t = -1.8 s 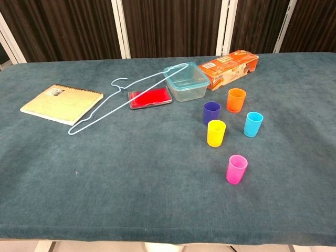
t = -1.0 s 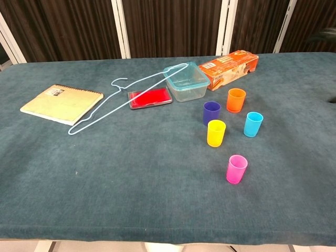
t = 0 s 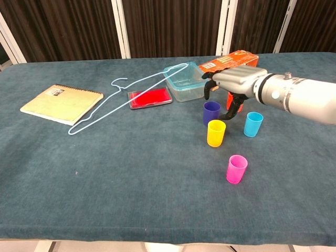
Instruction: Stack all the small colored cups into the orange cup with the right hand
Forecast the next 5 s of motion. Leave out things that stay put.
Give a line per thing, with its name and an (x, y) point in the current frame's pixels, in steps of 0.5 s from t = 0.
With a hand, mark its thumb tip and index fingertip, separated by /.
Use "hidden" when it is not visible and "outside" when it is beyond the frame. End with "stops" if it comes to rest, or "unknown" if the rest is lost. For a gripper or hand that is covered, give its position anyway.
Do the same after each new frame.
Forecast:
dark blue cup: (212, 113) (212, 108) (232, 73) (240, 89) hidden hidden hidden (236, 100) stops
yellow cup: (216, 133) (216, 133) (216, 133) (216, 133) (216, 133) (215, 133) (221, 108) (235, 74) (238, 87) (236, 99) (236, 99)
right robot hand: (220, 117)/(207, 99) (217, 113)/(207, 96) (236, 79)/(229, 61) (245, 95)/(236, 79) (236, 120)/(218, 100) (226, 137)/(207, 118) (226, 115)/(216, 99) (238, 81)/(233, 63) (242, 88)/(234, 69) (239, 95)/(223, 61) (259, 127)/(235, 104)

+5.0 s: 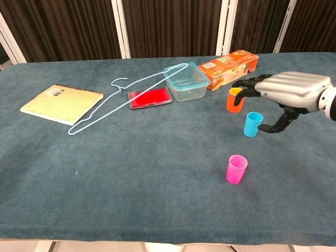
light blue cup: (253, 124) (255, 120) (250, 92) (242, 81) (237, 93) (236, 98) stops
pink cup: (236, 169) (236, 169) (236, 169) (236, 169) (236, 169) (236, 169) (236, 169) (233, 151) (233, 76) (237, 81) (238, 90)
right robot hand: (259, 127)/(235, 104) (258, 125)/(245, 111) (250, 97)/(243, 87) (240, 86)/(236, 76) (235, 107)/(217, 80) (247, 153)/(212, 117) (246, 176)/(227, 163) (237, 158)/(225, 146) (234, 82)/(227, 70) (238, 87)/(233, 75) (249, 93)/(240, 69)

